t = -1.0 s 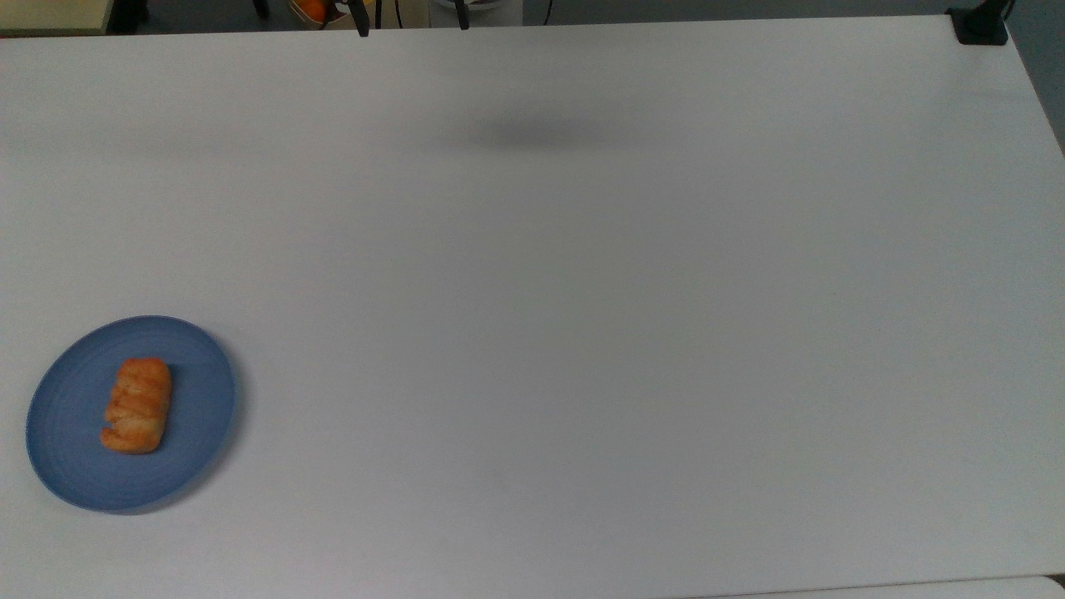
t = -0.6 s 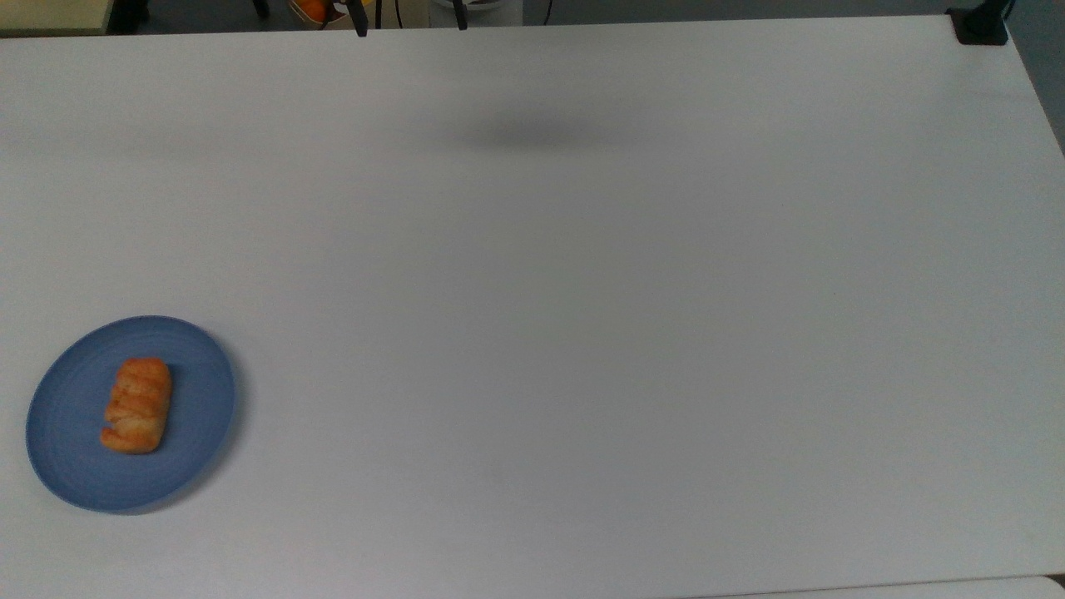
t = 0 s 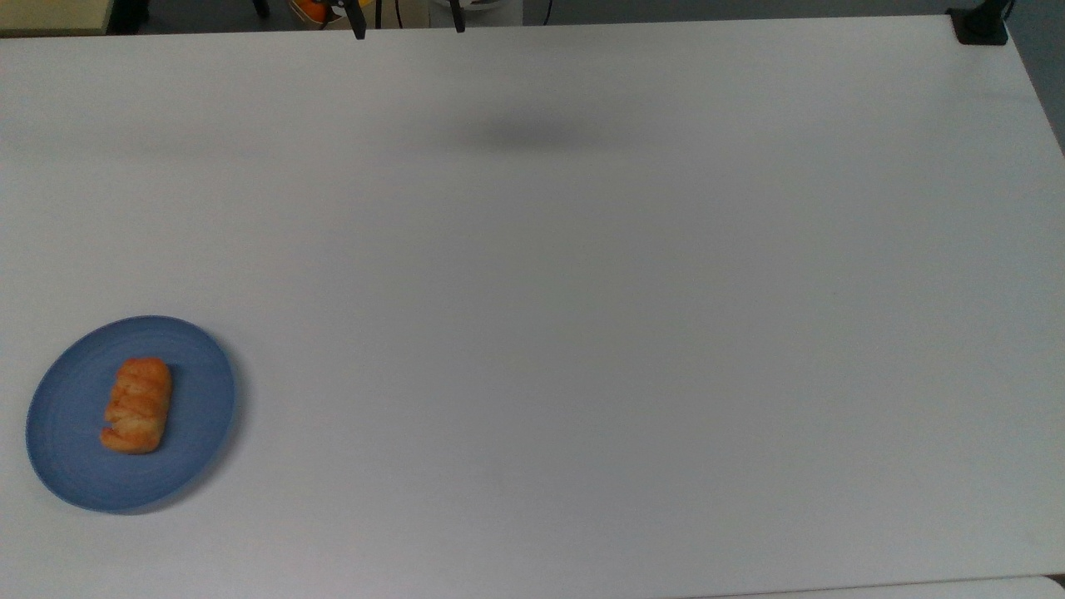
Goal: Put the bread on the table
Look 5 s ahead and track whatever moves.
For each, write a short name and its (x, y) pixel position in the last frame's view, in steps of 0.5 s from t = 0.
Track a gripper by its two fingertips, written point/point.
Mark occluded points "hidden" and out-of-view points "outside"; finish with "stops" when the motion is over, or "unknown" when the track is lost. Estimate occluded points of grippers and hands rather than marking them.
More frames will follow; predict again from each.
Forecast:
golden bread pastry: (138, 406) (138, 406) (138, 406) (138, 406) (138, 406) (137, 406) (128, 406) (98, 392) (172, 345) (429, 286) (660, 275)
gripper: (369, 34)/(460, 29) (269, 120)/(359, 123) (151, 210)/(242, 227) (91, 304)/(177, 329) (92, 369)/(171, 394) (99, 385)/(171, 408) (114, 398)/(148, 409) (71, 382)/(107, 394) (139, 332)/(180, 342) (397, 284)/(440, 286) (629, 277)/(670, 275)

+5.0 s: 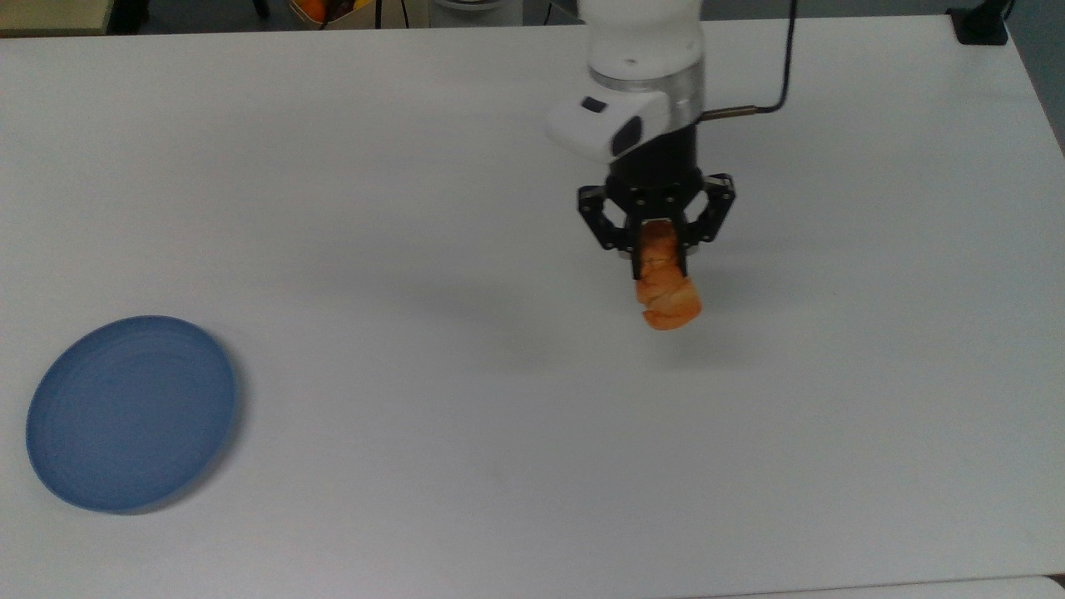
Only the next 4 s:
golden bread pastry: (666, 275) (783, 294) (790, 331) stops
gripper: (636, 277)/(676, 274) (763, 296)/(800, 294) (774, 332)/(809, 332) (763, 326)/(836, 327) (726, 272)/(810, 287) (646, 135)/(735, 160) outside/(619, 16) outside outside

